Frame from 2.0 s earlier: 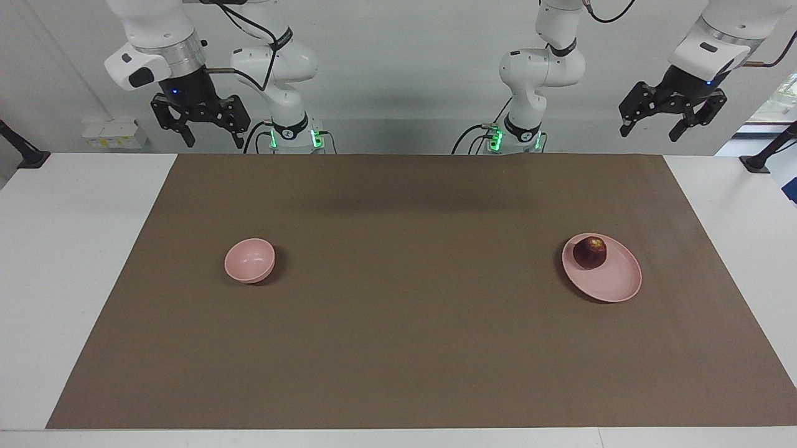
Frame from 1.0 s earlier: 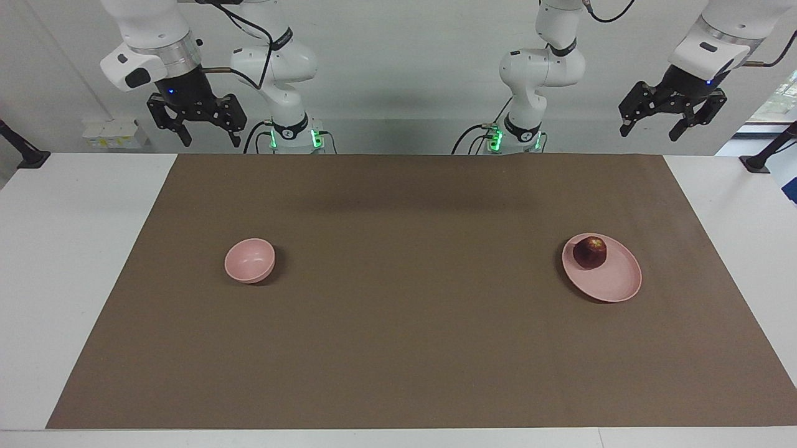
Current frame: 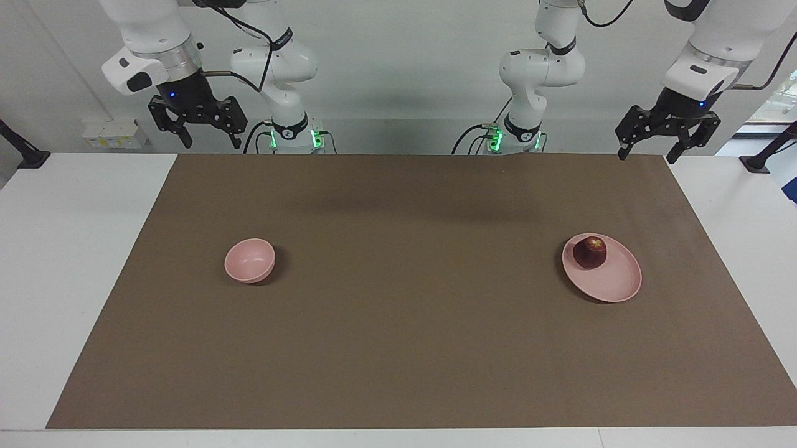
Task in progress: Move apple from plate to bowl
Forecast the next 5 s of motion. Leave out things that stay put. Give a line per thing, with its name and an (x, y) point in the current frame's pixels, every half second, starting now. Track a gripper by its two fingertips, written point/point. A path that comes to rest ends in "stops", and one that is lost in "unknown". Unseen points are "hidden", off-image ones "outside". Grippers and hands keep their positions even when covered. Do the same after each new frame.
dark red apple: (590, 253) (590, 253) (590, 253) (590, 253) (590, 253) (591, 253) (596, 253) (579, 250) (504, 249) (446, 237) (412, 225)
robot's left gripper: (625, 155)/(671, 158) (619, 197)/(659, 198) (604, 231)/(639, 230) (581, 251)/(613, 250) (580, 252)/(612, 251) (584, 253)/(605, 253) (597, 253)/(619, 254) (573, 246)/(596, 246) (499, 244)/(519, 244) (438, 226)/(458, 232) (409, 213)/(430, 221)
robot's right gripper: (190, 145)/(236, 146) (199, 164)/(243, 164) (213, 197)/(256, 196) (225, 211)/(266, 209) (232, 211)/(272, 209) (232, 210)/(273, 209) (233, 210)/(273, 209) (247, 209)/(286, 207) (310, 202)/(343, 205) (354, 209)/(366, 225) (376, 221)/(381, 245)

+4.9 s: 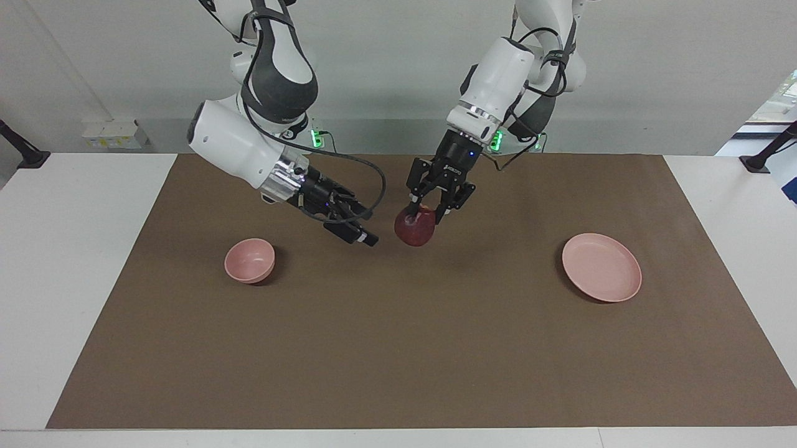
dark red apple: (415, 225) (404, 224) (400, 222) (396, 220) (395, 218) (396, 218) (394, 216) (367, 212) (305, 233) (260, 255) (250, 260)
robot's left gripper: (411, 214)/(432, 223) (396, 210)/(419, 220) (395, 210)/(417, 219) (389, 207)/(412, 217) (388, 206)/(411, 216) (385, 201)/(416, 215) (401, 206)/(436, 218) (430, 209)/(465, 215) (489, 221)/(527, 226) (518, 209)/(560, 213) (529, 204)/(572, 207)
robot's right gripper: (371, 218)/(376, 242) (384, 221)/(391, 245) (384, 219)/(392, 243) (386, 216)/(394, 240) (389, 217)/(396, 236) (389, 217)/(396, 236) (389, 216)/(397, 234) (356, 213)/(368, 228) (298, 235)/(322, 242) (240, 262)/(268, 266) (237, 267)/(264, 269)

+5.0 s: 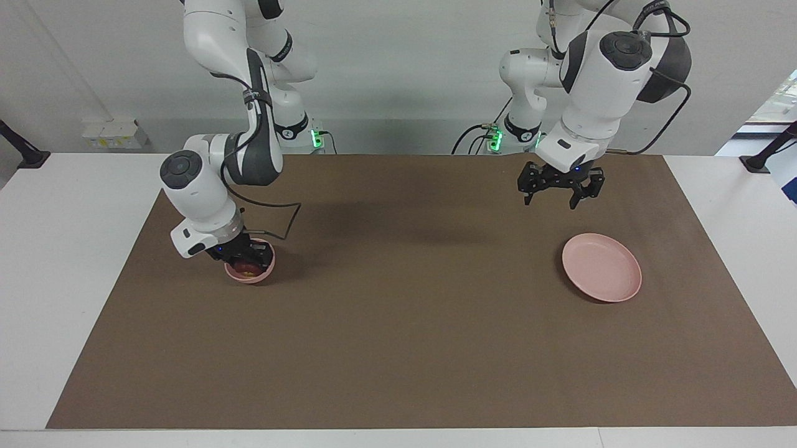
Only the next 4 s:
robot's left gripper: (528, 203)/(570, 206) (529, 196)/(572, 200) (568, 178)/(612, 179) (587, 155)/(632, 154) (588, 144)/(634, 145) (592, 143)/(638, 146) stops
robot's right gripper: (237, 266)/(263, 269) (238, 264)/(264, 266) (235, 266)/(261, 269) (236, 270)/(265, 273) (213, 245)/(251, 248) (182, 167)/(226, 170) (186, 139)/(231, 143) (181, 141)/(226, 145) (186, 138)/(230, 140)

